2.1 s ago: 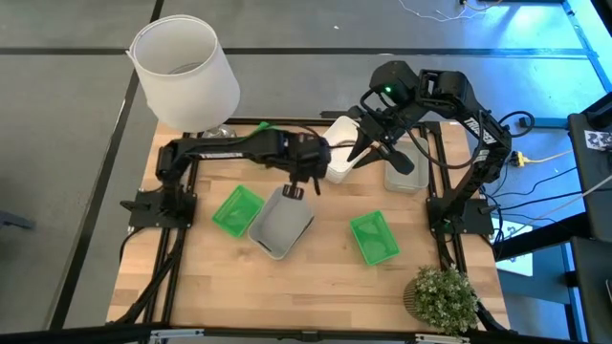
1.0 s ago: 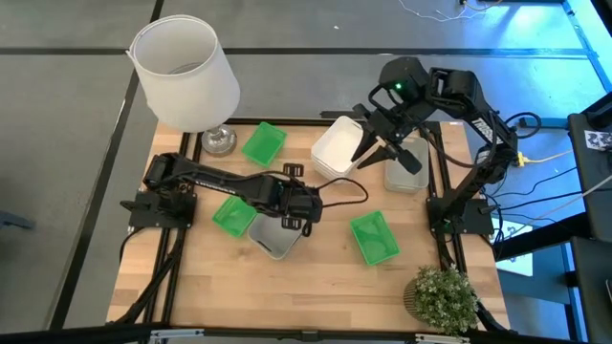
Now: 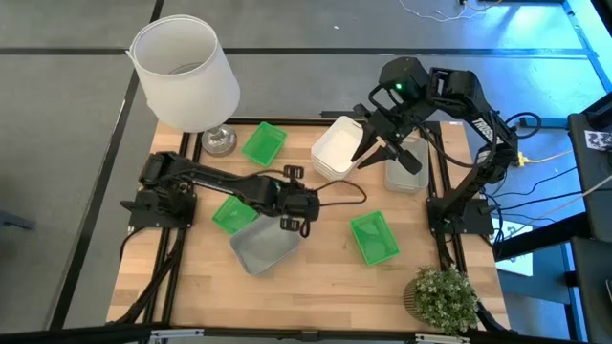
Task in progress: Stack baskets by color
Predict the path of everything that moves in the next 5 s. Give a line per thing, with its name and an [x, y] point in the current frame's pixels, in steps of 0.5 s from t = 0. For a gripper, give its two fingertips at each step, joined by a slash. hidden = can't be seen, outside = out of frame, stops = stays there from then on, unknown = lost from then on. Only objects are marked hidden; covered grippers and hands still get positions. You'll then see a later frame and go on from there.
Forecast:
gray basket: [406, 165] [406, 165] [406, 165] [406, 165] [406, 165] [406, 165] [406, 165] [408, 156] [363, 153] [323, 161] [275, 191]
robot's left gripper: [304, 192]/[303, 195] [282, 155]/[283, 160] [266, 135]/[267, 140] [263, 128]/[265, 133] [263, 128]/[265, 133] [263, 128]/[265, 133] [263, 128]/[265, 133] [262, 129]/[263, 133] [257, 132]/[258, 137] [247, 134]/[248, 139] [226, 140]/[227, 144]
robot's right gripper: [357, 169]/[352, 162] [358, 153]/[358, 147] [383, 157]/[387, 154] [388, 173]/[393, 170] [391, 181]/[396, 178] [387, 180]/[391, 177] [386, 185]/[391, 182] [390, 180]/[390, 180] [375, 174]/[375, 174] [354, 190]/[354, 190] [311, 208]/[311, 208]

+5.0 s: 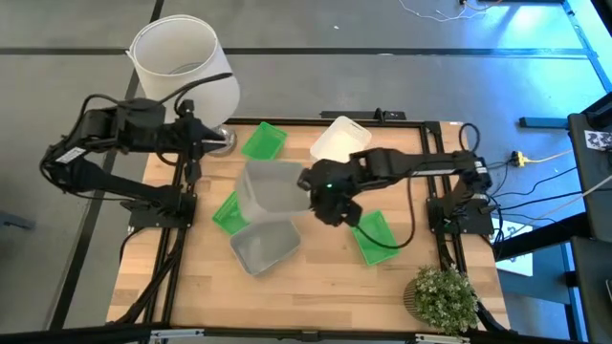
gray basket: [266, 242] [266, 242] [272, 231] [283, 217] [283, 212] [283, 210] [281, 208] [275, 206] stops
gray basket: [275, 191] [260, 226] [270, 224] [282, 211] [283, 207] [282, 205] [280, 204] [275, 204] stops
green basket: [238, 210] [238, 210] [237, 210] [234, 208] [232, 207] [230, 205] stops
robot's left gripper: [226, 140]/[227, 144] [220, 139]/[221, 144] [220, 140]/[221, 145] [220, 140]/[221, 145] [220, 140]/[221, 145] [220, 140]/[221, 145] [220, 140]/[221, 145] [220, 140]/[221, 145] [209, 151]/[210, 155] [204, 183]/[206, 185] [203, 211]/[203, 214]
robot's right gripper: [311, 208]/[311, 208] [294, 233]/[294, 233] [305, 225]/[305, 225] [317, 210]/[317, 210] [318, 207]/[316, 207] [316, 205]/[314, 204] [312, 209]/[311, 209] [310, 204]/[305, 201] [305, 197]/[301, 192] [310, 194]/[307, 188] [307, 194]/[304, 188]

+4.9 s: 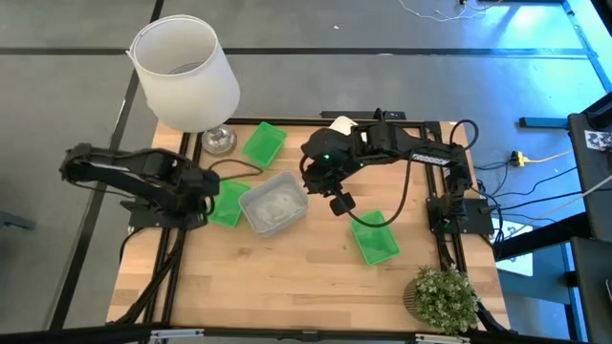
green basket: [227, 203] [227, 203] [227, 203] [227, 203] [227, 203] [227, 203] [227, 203] [227, 203] [225, 203] [222, 199] [223, 188]
robot's left gripper: [205, 208]/[206, 211] [209, 215]/[209, 219] [215, 212]/[214, 215] [217, 211]/[217, 214] [219, 210]/[218, 215] [220, 209]/[220, 214] [226, 219]/[225, 224] [225, 221]/[225, 226] [225, 222]/[225, 227] [222, 229]/[222, 230] [226, 216]/[226, 216]

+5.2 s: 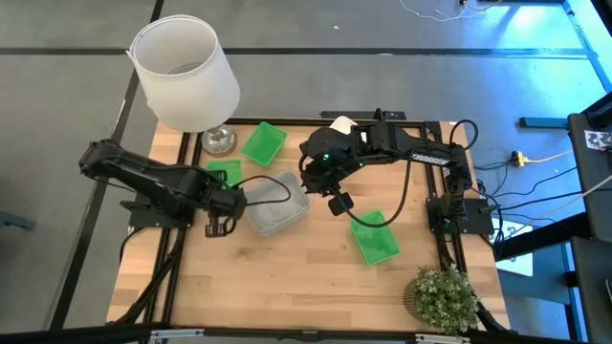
green basket: [224, 183] [244, 154] [263, 141] [265, 139] stops
robot's left gripper: [227, 209]/[227, 209] [243, 178]/[243, 178] [256, 162]/[256, 162] [259, 160]/[259, 160] [259, 155]/[259, 155] [262, 159]/[262, 159] [261, 156]/[261, 156] [263, 159]/[263, 159] [262, 155]/[261, 157] stops

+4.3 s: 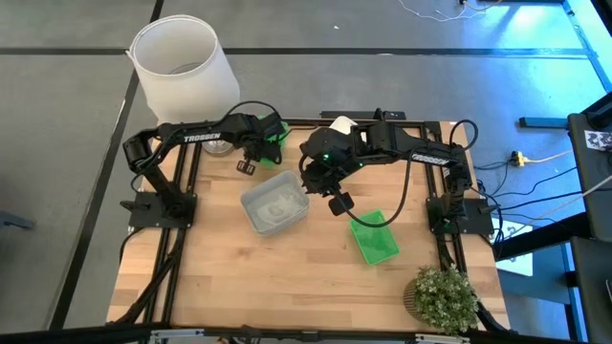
green basket: [375, 238] [375, 238] [375, 238] [375, 238] [375, 238] [375, 238] [376, 240] [370, 237] [342, 201] [314, 165] [286, 129]
robot's left gripper: [261, 151]/[260, 153] [264, 154]/[264, 156] [262, 145]/[261, 148] [266, 149]/[265, 152] [247, 159]/[246, 163] [239, 158]/[238, 162] [240, 158]/[239, 162] [240, 157]/[239, 161] [240, 155]/[239, 159] stops
robot's right gripper: [306, 193]/[304, 187] [306, 193]/[304, 187] [306, 193]/[304, 187] [333, 202]/[330, 197] [352, 229]/[350, 224] [358, 225]/[356, 220] [361, 225]/[358, 221] [353, 224]/[353, 223] [337, 215]/[337, 215] [299, 161]/[299, 161] [285, 105]/[285, 105]

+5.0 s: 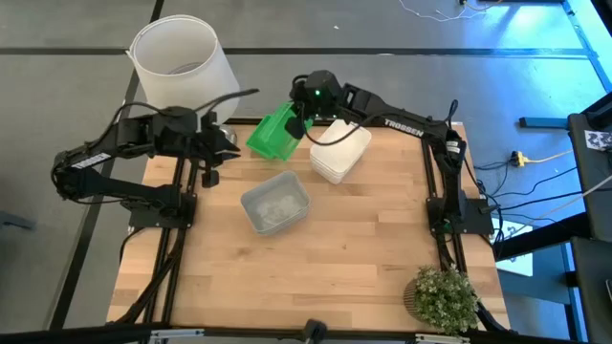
green basket: [286, 129] [279, 129] [271, 129] [271, 130] [275, 136] [273, 132] [270, 128] [273, 138] [275, 143] stops
robot's left gripper: [240, 151]/[240, 155] [241, 158]/[242, 161] [241, 159]/[242, 162] [241, 159]/[242, 163] [241, 159]/[242, 163] [241, 160]/[242, 163] [241, 160]/[242, 163] [241, 160]/[242, 163] [241, 160]/[242, 163] [241, 160]/[242, 163] [242, 167]/[243, 170]
robot's right gripper: [285, 105]/[285, 105] [287, 94]/[287, 94] [268, 103]/[268, 103] [271, 107]/[271, 107] [279, 117]/[279, 117] [279, 108]/[279, 108] [267, 106]/[267, 106] [275, 118]/[275, 118] [276, 120]/[277, 119] [274, 118]/[276, 114] [272, 127]/[272, 125]

